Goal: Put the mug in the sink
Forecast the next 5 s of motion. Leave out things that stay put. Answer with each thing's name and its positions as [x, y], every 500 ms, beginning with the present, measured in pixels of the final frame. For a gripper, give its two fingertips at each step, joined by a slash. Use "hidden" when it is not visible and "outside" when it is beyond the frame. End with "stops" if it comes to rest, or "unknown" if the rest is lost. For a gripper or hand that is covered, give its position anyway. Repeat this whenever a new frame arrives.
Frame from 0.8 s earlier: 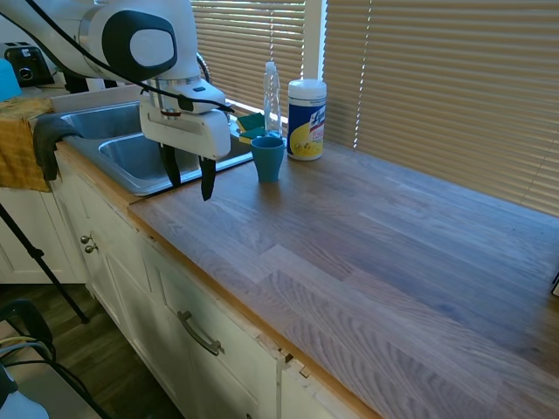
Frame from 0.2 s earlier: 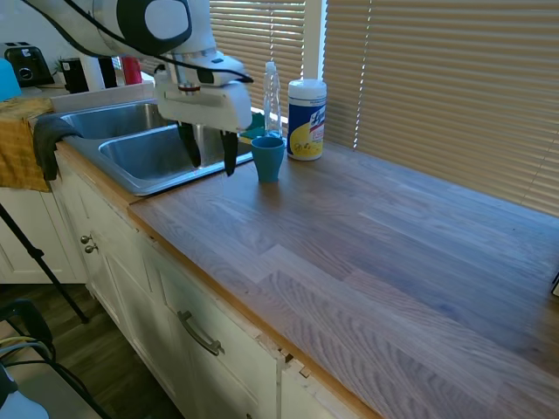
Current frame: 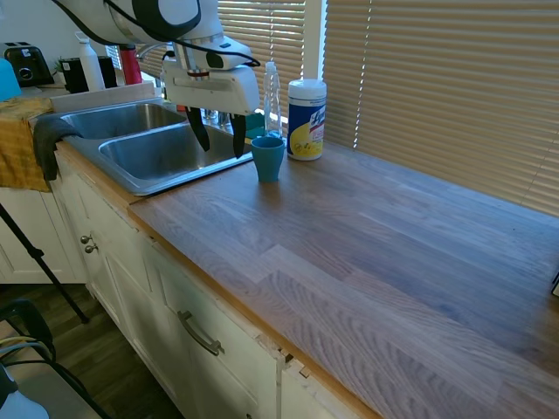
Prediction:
teal mug: [268, 158] [268, 158] [268, 158] [268, 158] [268, 158] [268, 158] [264, 156] [240, 159] [212, 163] [197, 179] hidden
gripper: [240, 158]/[209, 151] [256, 136]/[228, 131] [268, 138]/[242, 134] [267, 155]/[242, 151] [263, 158]/[243, 154] [260, 160]/[251, 158] [256, 157]/[255, 156] [224, 127]/[224, 127] [193, 139]/[193, 139] [191, 179]/[191, 179] [195, 189]/[195, 189]

